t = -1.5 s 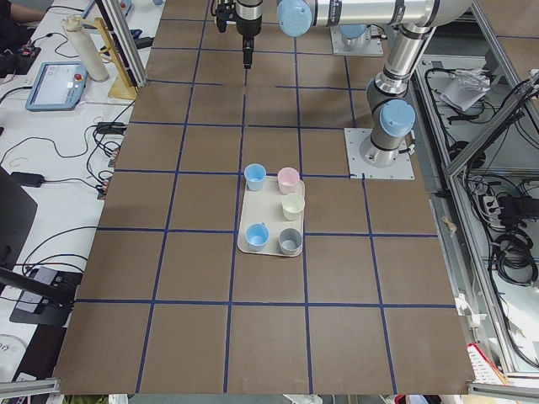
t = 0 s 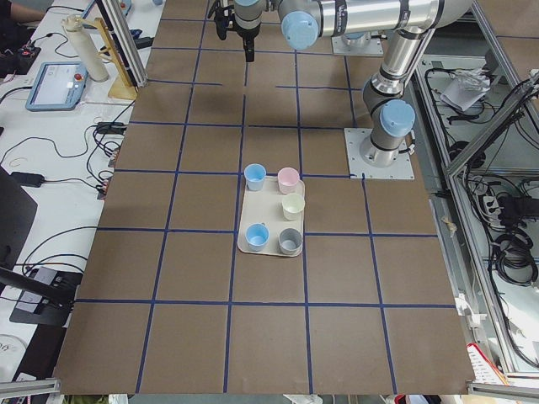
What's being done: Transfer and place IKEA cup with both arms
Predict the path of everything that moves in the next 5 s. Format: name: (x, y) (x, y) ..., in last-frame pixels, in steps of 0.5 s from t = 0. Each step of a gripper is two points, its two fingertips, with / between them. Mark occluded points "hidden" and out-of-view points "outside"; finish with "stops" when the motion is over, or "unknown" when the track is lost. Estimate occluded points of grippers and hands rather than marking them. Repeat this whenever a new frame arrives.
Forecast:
robot's left gripper: (249, 59)/(246, 34) (252, 42)/(245, 15) (255, 27)/(245, 6) (260, 9)/outside (264, 3)/outside (265, 1)/outside outside outside outside outside (256, 17)/(255, 16)

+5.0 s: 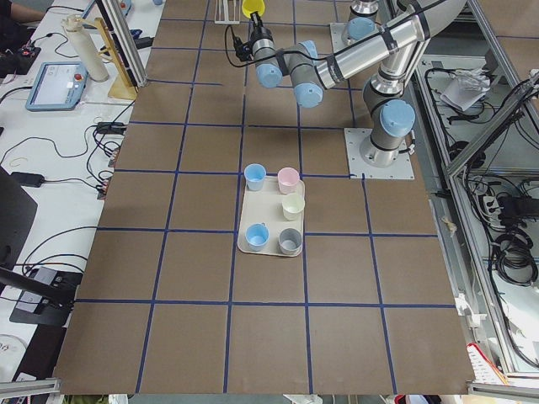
yellow cup: (253, 7) (253, 41) (248, 83) (246, 106) (247, 138) (249, 171) (250, 189) (250, 201) stops
robot's left gripper: (256, 14)/(256, 13) (255, 51)/(255, 50) (250, 83)/(250, 82) (247, 112)/(247, 112) (250, 140)/(250, 139) (249, 177)/(249, 177) (241, 208)/(242, 208) (245, 210)/(245, 210) stops
robot's right gripper: outside outside (252, 0)/outside (250, 0)/outside stops

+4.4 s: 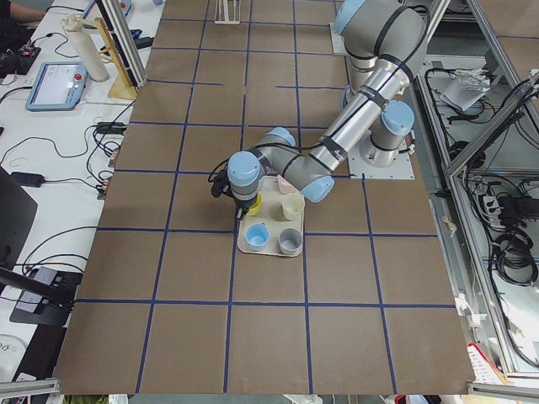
robot's left gripper: (247, 210)/(247, 209) (247, 210)/(248, 209) (246, 213)/(249, 205) (242, 212)/(250, 191) (238, 172)/(244, 149) (238, 114)/(240, 93) (239, 73)/(240, 54) (241, 64)/(242, 46) (243, 67)/(245, 49) (246, 63)/(248, 45) (247, 66)/(250, 49)

